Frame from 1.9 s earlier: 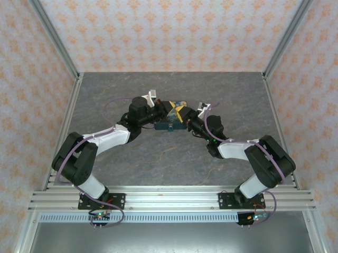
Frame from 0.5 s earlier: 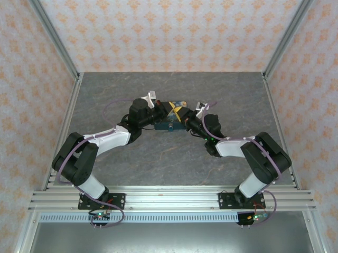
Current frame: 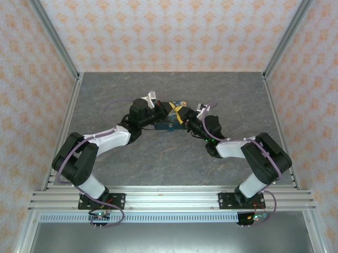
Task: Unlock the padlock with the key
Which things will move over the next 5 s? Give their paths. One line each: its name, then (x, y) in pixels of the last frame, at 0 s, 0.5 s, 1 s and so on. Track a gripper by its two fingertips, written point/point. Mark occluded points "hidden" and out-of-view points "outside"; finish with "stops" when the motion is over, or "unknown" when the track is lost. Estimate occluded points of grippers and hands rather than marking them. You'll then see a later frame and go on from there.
robot's left gripper: (174, 106)/(174, 106) (174, 106)/(174, 106) (173, 107)/(173, 106) (173, 107)/(173, 107) (173, 107)/(173, 107) (171, 108)/(171, 108) (169, 111)/(171, 108) (153, 118)/(164, 111) (159, 135)/(169, 134) (164, 132)/(172, 132) (165, 134)/(172, 134)
robot's right gripper: (176, 109)/(177, 112) (176, 110)/(177, 111) (176, 110)/(176, 110) (175, 110)/(176, 112) (174, 111)/(174, 113) (175, 112)/(175, 112) (177, 113)/(177, 113) (188, 110)/(188, 110) (187, 101)/(187, 101) (184, 103)/(184, 103) (183, 103)/(183, 103)

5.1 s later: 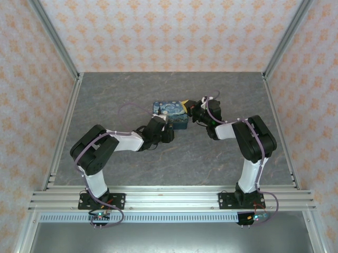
blue Starry Night tin box: (171, 115) (171, 114) (172, 113) (173, 111) stops
robot's left gripper: (165, 133)/(172, 133) (167, 130)/(173, 130) (170, 127)/(176, 128) (174, 126)/(180, 125) (175, 124)/(180, 123) (179, 124)/(184, 123) (177, 124)/(182, 121) (176, 123)/(179, 121) (176, 123)/(180, 119) stops

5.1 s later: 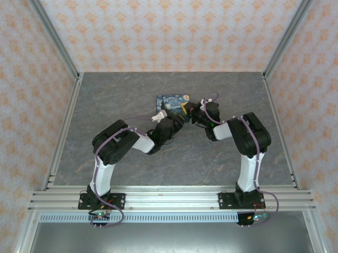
blue Starry Night tin box: (173, 109) (173, 109) (173, 109) (173, 109) (173, 109) (173, 108) (173, 107) (174, 107) (174, 106) (175, 104) (176, 102)
robot's left gripper: (176, 123)/(181, 118) (176, 123)/(182, 118) (176, 124)/(181, 119) (175, 123)/(181, 119) (166, 118)/(174, 114) (168, 121)/(177, 119) (170, 121)/(178, 122) (169, 120)/(178, 121) (167, 119)/(176, 119) (174, 119)/(183, 119) (173, 117)/(180, 114)

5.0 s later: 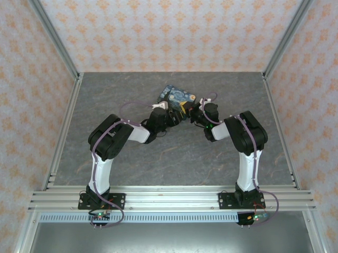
blue Starry Night tin box: (176, 102) (182, 100) (185, 99) (185, 99) (185, 99) (181, 102) (172, 118) (170, 122) (170, 122) (170, 121) (173, 119)
robot's left gripper: (173, 117)/(180, 115) (172, 115)/(179, 111) (170, 112)/(176, 108) (154, 96)/(163, 92) (147, 97)/(157, 93) (146, 94)/(156, 90) (142, 103)/(152, 98) (144, 118)/(154, 114) (165, 139)/(176, 138) (177, 136)/(188, 135) (182, 130)/(193, 129)
robot's right gripper: (181, 104)/(181, 104) (182, 104)/(182, 104) (182, 104)/(182, 104) (186, 85)/(186, 85) (192, 76)/(192, 76) (182, 79)/(182, 79) (165, 102)/(165, 102) (170, 86)/(170, 86) (186, 95)/(186, 95) (195, 96)/(195, 96) (194, 98)/(194, 98)

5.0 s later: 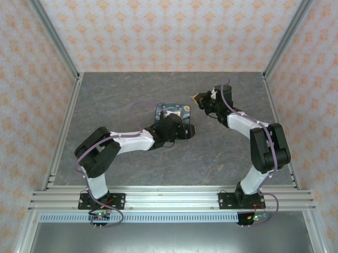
robot's left gripper: (182, 130)/(193, 129) (160, 124)/(173, 122) (148, 126)/(161, 124) (154, 124)/(166, 124) (158, 129)/(168, 129) (164, 134)/(173, 134) (166, 133)/(175, 136) (168, 130)/(177, 133) (173, 129)/(182, 131) (173, 128)/(182, 129) (176, 127)/(184, 127)
robot's right gripper: (194, 98)/(194, 98) (186, 98)/(186, 98) (178, 100)/(178, 100) (179, 101)/(179, 101) (180, 107)/(180, 107) stops

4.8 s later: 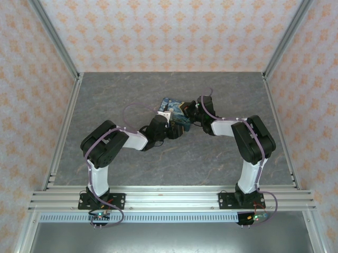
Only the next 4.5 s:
robot's right gripper: (180, 107)/(180, 107) (180, 107)/(180, 107) (180, 107)/(180, 107) (180, 107)/(180, 107) (180, 107)/(180, 107) (180, 107)/(180, 107) (180, 106)/(180, 106) (179, 106)/(179, 106) (180, 106)/(180, 106) (189, 103)/(189, 103)

